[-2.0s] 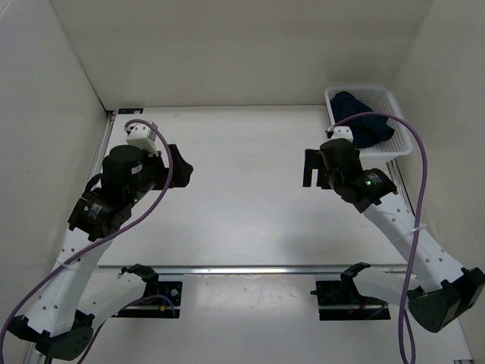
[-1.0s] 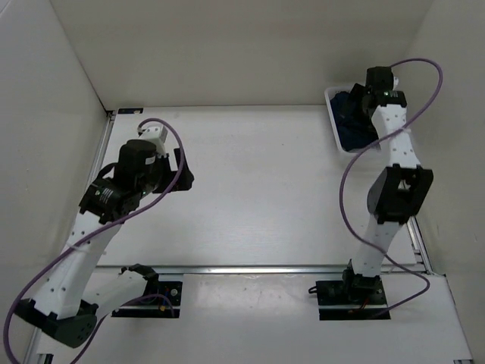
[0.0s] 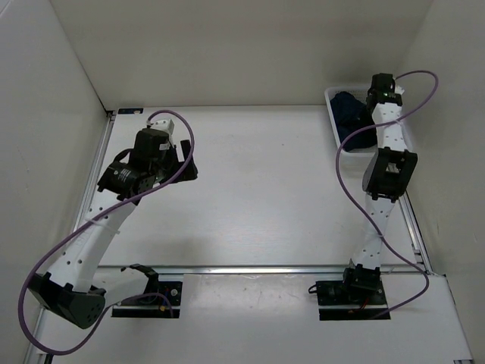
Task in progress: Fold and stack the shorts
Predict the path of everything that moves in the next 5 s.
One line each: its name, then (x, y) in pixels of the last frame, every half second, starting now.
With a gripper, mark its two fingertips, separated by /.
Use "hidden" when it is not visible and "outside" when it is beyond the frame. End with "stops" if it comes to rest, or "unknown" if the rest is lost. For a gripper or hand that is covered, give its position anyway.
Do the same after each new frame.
navy shorts: (359, 122) (331, 115) (261, 199) (252, 210) (252, 209) (250, 194) (220, 159) (215, 176) (221, 193) stops
robot's left gripper: (170, 173)/(196, 170) (158, 173)/(185, 167) (153, 172)/(173, 165) (183, 208)/(206, 200) (201, 200)/(218, 195) (203, 183)/(204, 183) (169, 106)/(170, 106) (204, 160)/(220, 158) (161, 188)/(181, 176) (167, 213)/(184, 201) (161, 188)/(179, 175)
robot's right gripper: (366, 125)/(366, 125) (328, 38)/(328, 38) (250, 191)/(266, 188) (253, 212)/(275, 211) (246, 230)/(254, 228) (246, 204)/(246, 204) (261, 101)/(261, 101) (312, 146)/(323, 149) (260, 214)/(280, 213) (247, 230)/(259, 228) (256, 206)/(271, 207)

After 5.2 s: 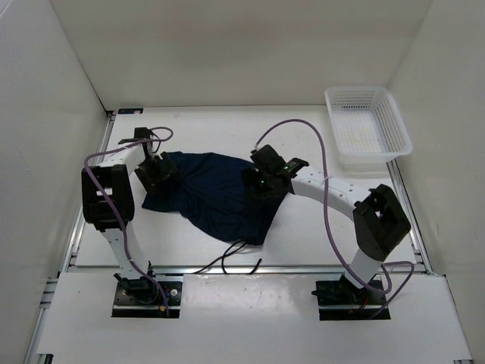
navy shorts: (221, 193) (222, 189) (209, 181) (187, 172) (187, 172) (186, 171) (216, 168) (264, 172) (272, 177) (270, 175) (263, 164)
robot's left gripper: (162, 193)/(179, 182) (168, 186)/(168, 186) (153, 127)/(153, 127) (137, 181)/(154, 166) (140, 199)/(158, 183) (156, 188)/(156, 188) (152, 143)/(152, 143) (191, 200)/(205, 194) (221, 178)/(236, 173) (233, 180)/(233, 180) (184, 116)/(184, 116)
robot's right gripper: (247, 200)/(267, 196) (263, 206)/(263, 206) (302, 127)/(302, 127) (276, 172)/(291, 171) (207, 165)/(224, 162) (210, 172)/(210, 172) (263, 110)/(263, 110) (310, 212)/(310, 212) (318, 209)/(318, 209) (320, 207)/(320, 207) (323, 130)/(323, 130)

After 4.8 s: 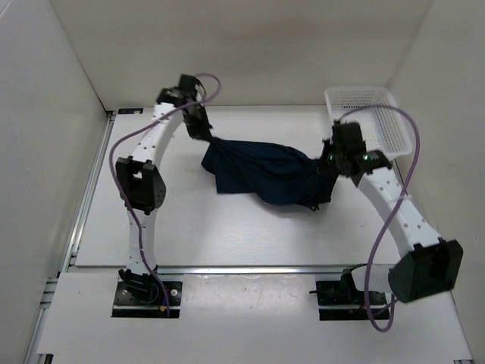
navy shorts: (269, 171) (254, 153) (252, 202) (252, 203) (253, 202) (251, 177) (246, 178) (244, 188) stops
robot's left gripper: (211, 141)/(211, 141) (153, 126)/(153, 126) (165, 220)/(175, 211) (169, 233)/(182, 222) (179, 232)/(179, 232) (178, 127)/(178, 127) (174, 211)/(183, 204) (169, 206)/(180, 197) (172, 228)/(182, 220) (179, 220)/(179, 220) (179, 214)/(179, 214)
robot's right gripper: (319, 168)/(319, 168) (327, 142)/(327, 142) (323, 211)/(341, 221) (292, 221)/(308, 225) (295, 223)/(295, 223) (315, 104)/(315, 104) (301, 199)/(321, 201) (306, 206)/(306, 206) (288, 214)/(303, 225) (294, 215)/(302, 224) (300, 219)/(300, 219)

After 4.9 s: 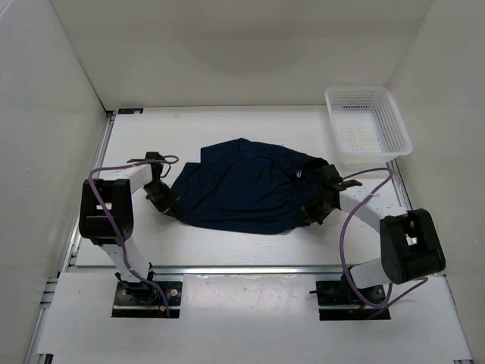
navy shorts: (246, 187) (246, 186) (246, 185) (246, 184) (246, 184) (247, 172) (252, 173) (249, 184) (247, 187) (247, 185) (248, 179)
robot's left gripper: (179, 217)/(179, 217) (180, 204)/(180, 204) (182, 204)/(182, 204) (182, 205)/(182, 205) (182, 205)/(182, 205) (181, 198)/(181, 198) (175, 160)/(175, 160) (167, 214)/(181, 203) (168, 225)/(184, 211) (179, 218)/(179, 218) (180, 216)/(180, 216)
robot's right gripper: (300, 220)/(300, 220) (294, 205)/(303, 215) (294, 209)/(300, 216) (301, 213)/(301, 213) (284, 208)/(296, 216) (296, 201)/(296, 201) (309, 159)/(309, 159) (309, 226)/(323, 235) (298, 215)/(314, 232) (296, 210)/(307, 222) (305, 216)/(306, 216)

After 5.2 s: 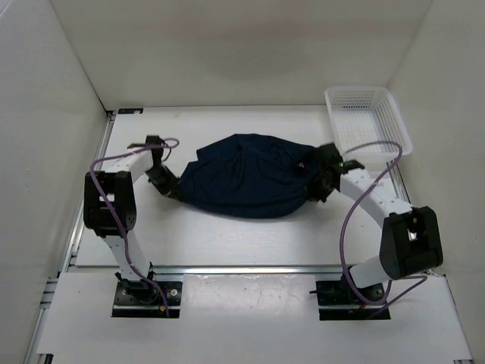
navy shorts: (249, 176) (249, 154) (250, 170) (247, 176) (247, 173) (253, 150) (239, 161) (244, 201) stops
robot's left gripper: (182, 199)/(182, 199) (166, 162)/(167, 162) (165, 219)/(184, 203) (169, 222)/(184, 209) (180, 203)/(180, 203) (166, 130)/(166, 130) (96, 112)/(96, 112) (117, 117)/(117, 117) (156, 124)/(173, 112) (186, 161)/(192, 158) (220, 240)/(236, 242)
robot's right gripper: (307, 196)/(307, 196) (310, 164)/(313, 165) (308, 219)/(324, 234) (294, 207)/(308, 221) (300, 212)/(300, 212) (321, 139)/(321, 139) (359, 144)/(359, 144) (350, 148)/(350, 148) (289, 131)/(312, 136) (305, 178)/(321, 183) (312, 199)/(326, 204)

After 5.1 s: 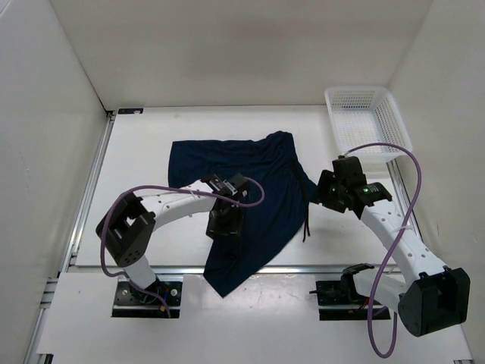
navy shorts: (244, 200) (244, 200) (244, 200) (244, 200) (244, 200) (242, 198) (241, 199) (240, 198) (242, 195) (238, 180) (236, 178)
robot's left gripper: (219, 242)/(236, 244) (226, 251)/(226, 251) (205, 226)/(215, 225) (222, 248)/(235, 249) (227, 250)/(227, 250) (190, 219)/(193, 218) (167, 200)/(184, 192) (175, 196)/(191, 189) (177, 176)/(190, 170) (174, 150)/(180, 146) (167, 159)/(178, 152)
robot's right gripper: (312, 199)/(326, 204) (313, 201)/(328, 206) (314, 201)/(329, 206) (313, 201)/(329, 206) (313, 202)/(329, 207) (313, 202)/(328, 207) (308, 205)/(327, 210) (308, 190)/(322, 196) (304, 188)/(306, 189) (297, 166)/(298, 167) (297, 170)/(300, 172)

